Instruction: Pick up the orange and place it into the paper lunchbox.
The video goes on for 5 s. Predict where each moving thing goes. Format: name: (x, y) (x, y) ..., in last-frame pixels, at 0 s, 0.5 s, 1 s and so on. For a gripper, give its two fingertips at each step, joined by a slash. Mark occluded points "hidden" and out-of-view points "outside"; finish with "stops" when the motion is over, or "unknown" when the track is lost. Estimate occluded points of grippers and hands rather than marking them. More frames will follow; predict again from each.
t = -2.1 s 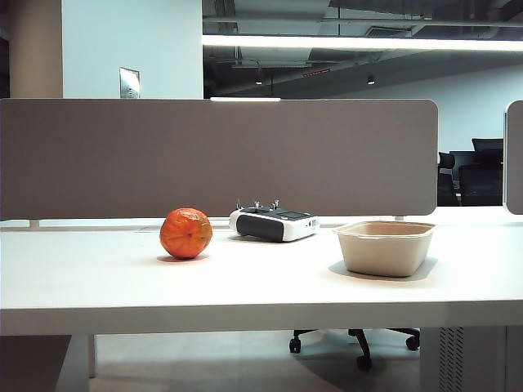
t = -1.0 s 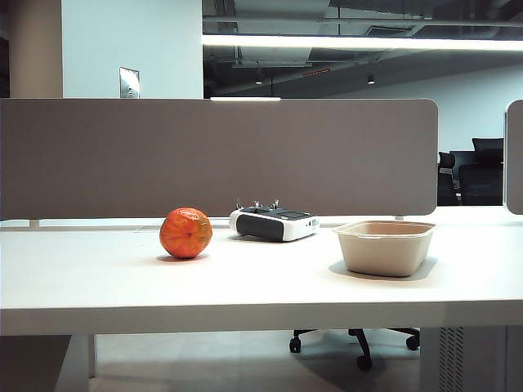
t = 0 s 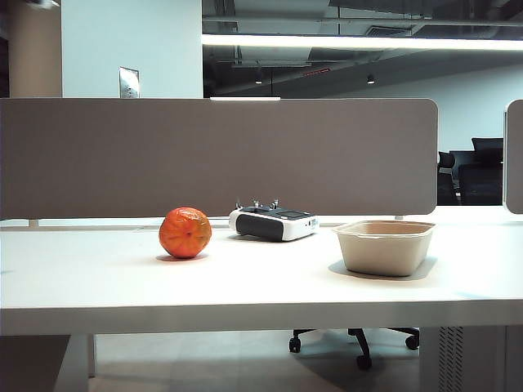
orange: (186, 233) (186, 233) (186, 233) (186, 233) (186, 233) (187, 233) (184, 232) (188, 220) (210, 182) (276, 146) (356, 158)
robot's left gripper: outside (94, 41)/(95, 40) (111, 93)/(159, 82) (143, 135)/(186, 126) (166, 202)/(208, 194) (167, 226)/(210, 219) (164, 230)/(207, 227) (167, 230)/(204, 227) (187, 186)/(221, 178) (268, 118)/(303, 102) (335, 157)/(377, 143)
robot's right gripper: outside outside outside outside outside outside outside outside (441, 2)/(441, 2) (482, 8)/(482, 8) (508, 5)/(508, 5)

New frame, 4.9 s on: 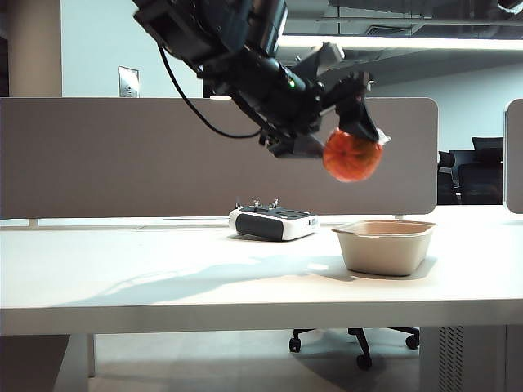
orange: (352, 154) (370, 175) (379, 197) (378, 231) (374, 234) stops
robot's left gripper: (329, 143)/(370, 129) (351, 179)/(394, 165) (365, 200)/(411, 188) (362, 204)/(416, 193) (365, 162)/(365, 162) (337, 168)/(338, 168) (284, 82)/(285, 82) (188, 49)/(189, 48) (154, 60)/(155, 60) outside outside
robot's right gripper: (504, 2)/(504, 2) (508, 5)/(508, 5) (508, 5)/(508, 5) (508, 5)/(508, 5) (508, 5)/(508, 5) (510, 6)/(510, 6) (508, 4)/(508, 4) (514, 18)/(514, 18) (516, 39)/(518, 40) stops

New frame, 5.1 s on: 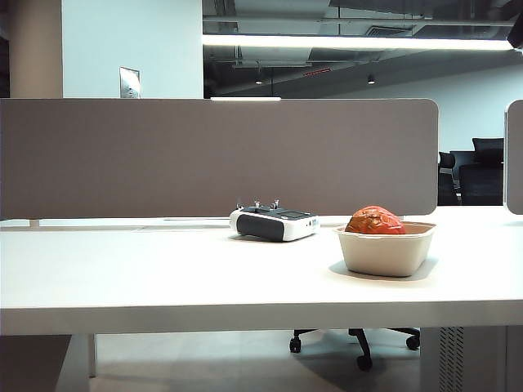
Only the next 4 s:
robot's right gripper: (516, 38)/(518, 39) (516, 38)/(518, 39) (516, 38)/(518, 39) (516, 38)/(518, 39) outside outside outside stops

